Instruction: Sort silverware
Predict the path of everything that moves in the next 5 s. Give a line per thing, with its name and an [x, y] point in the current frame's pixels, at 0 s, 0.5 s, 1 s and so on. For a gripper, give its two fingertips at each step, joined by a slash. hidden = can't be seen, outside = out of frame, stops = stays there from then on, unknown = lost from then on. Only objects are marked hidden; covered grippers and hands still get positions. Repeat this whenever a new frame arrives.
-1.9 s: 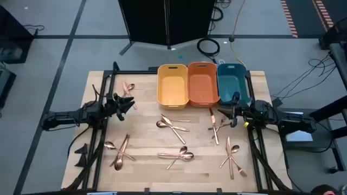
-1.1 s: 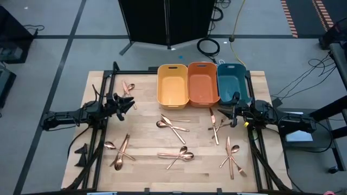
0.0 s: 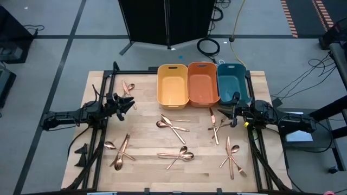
robot's left gripper: [134, 99]/[135, 102] [134, 99]/[135, 102] [134, 99]/[135, 102] [134, 99]/[135, 102] [136, 102]/[136, 106] [139, 107]/[139, 111] [149, 115]/[151, 120] [153, 120]/[155, 125] [155, 118]/[156, 124] [155, 121]/[156, 127] [156, 124]/[156, 129]
robot's right gripper: [217, 109]/[218, 104] [217, 109]/[218, 104] [217, 109]/[218, 104] [218, 108]/[218, 103] [218, 105]/[218, 101] [203, 108]/[203, 103] [194, 123]/[194, 118] [216, 131]/[219, 127] [211, 130]/[215, 127] stops

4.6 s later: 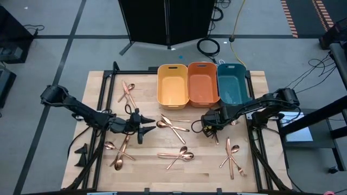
copper knife: [214, 126] [214, 126] [214, 126] [214, 126] [213, 126] [213, 126] [212, 126] [212, 126] [212, 126] [210, 120] [216, 96]
robot's right gripper: [212, 130]/[216, 127] [210, 128]/[215, 125] [211, 126]/[216, 124] [210, 126]/[215, 125] [213, 126]/[213, 125] [212, 125]/[212, 125] [211, 125]/[211, 125] [210, 125]/[211, 125] [211, 126]/[211, 126] [205, 124]/[205, 123] [218, 91]/[218, 91]

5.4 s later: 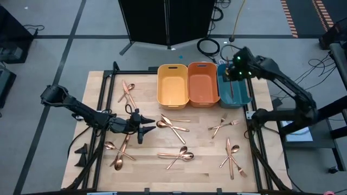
copper knife: [230, 77] [230, 84] [230, 88] stops
robot's left gripper: [156, 122]/[156, 127] [156, 122]/[157, 127] [156, 122]/[157, 127] [156, 122]/[157, 127] [156, 120]/[157, 124] [156, 118]/[157, 122] [156, 118]/[157, 124] [158, 116]/[159, 122] [158, 115]/[159, 120] [158, 109]/[159, 115] [158, 109]/[159, 115]
robot's right gripper: [229, 78]/[229, 78] [229, 82]/[229, 82] [231, 89]/[231, 89] [230, 89]/[233, 89] [232, 83]/[234, 83] [213, 91]/[215, 90] [204, 123]/[205, 122] [209, 150]/[210, 149] [223, 164]/[224, 164] [228, 161]/[230, 161] [228, 161]/[233, 160]

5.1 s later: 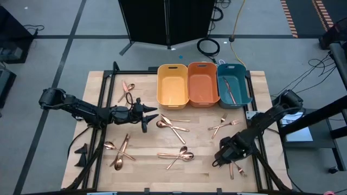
copper knife: [230, 158] [230, 158] [230, 158] [229, 159] [228, 159] [227, 159] [227, 155] [224, 140] [220, 118] [223, 105] [226, 93]
robot's right gripper: [229, 163]/[234, 161] [228, 168]/[233, 166] [228, 168]/[232, 166] [230, 167]/[232, 167] [230, 167]/[232, 167] [229, 168]/[230, 168] [229, 166]/[230, 165] [223, 148]/[224, 148] [218, 124]/[219, 124] [232, 99]/[233, 99] [231, 87]/[232, 87]

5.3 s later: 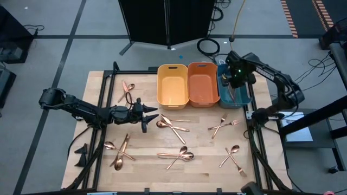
robot's left gripper: [158, 110]/[159, 115] [158, 110]/[159, 115] [158, 110]/[159, 115] [158, 110]/[159, 115] [151, 118]/[153, 123] [155, 115]/[156, 121] [156, 110]/[157, 116] [149, 114]/[148, 120] [148, 118]/[147, 124] stops
robot's right gripper: [233, 89]/[234, 89] [232, 91]/[234, 90] [232, 91]/[236, 91] [232, 85]/[236, 84] [213, 73]/[216, 72] [201, 94]/[204, 92] [185, 110]/[187, 107] [173, 129]/[175, 126] [171, 131]/[173, 128] [172, 135]/[174, 132] [173, 133]/[176, 131]

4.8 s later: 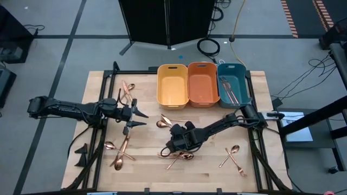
copper knife: [173, 128] [173, 128] [173, 128] [171, 129] [174, 122] [188, 106] [213, 93] [223, 88] stops
robot's left gripper: [148, 118]/[147, 124] [148, 118]/[147, 124] [148, 118]/[147, 124] [148, 118]/[147, 124] [148, 118]/[147, 124] [148, 118]/[147, 124] [148, 118]/[147, 124] [148, 118]/[147, 124] [148, 118]/[147, 124] [148, 110]/[148, 116] [138, 94]/[142, 97]
robot's right gripper: [173, 134]/[175, 131] [173, 133]/[176, 131] [174, 134]/[176, 132] [175, 134]/[176, 133] [174, 130]/[175, 129] [195, 103]/[196, 102] [228, 89]/[229, 88] [229, 92]/[230, 91] [228, 89]/[233, 88] [217, 74]/[221, 73] [185, 90]/[188, 87]

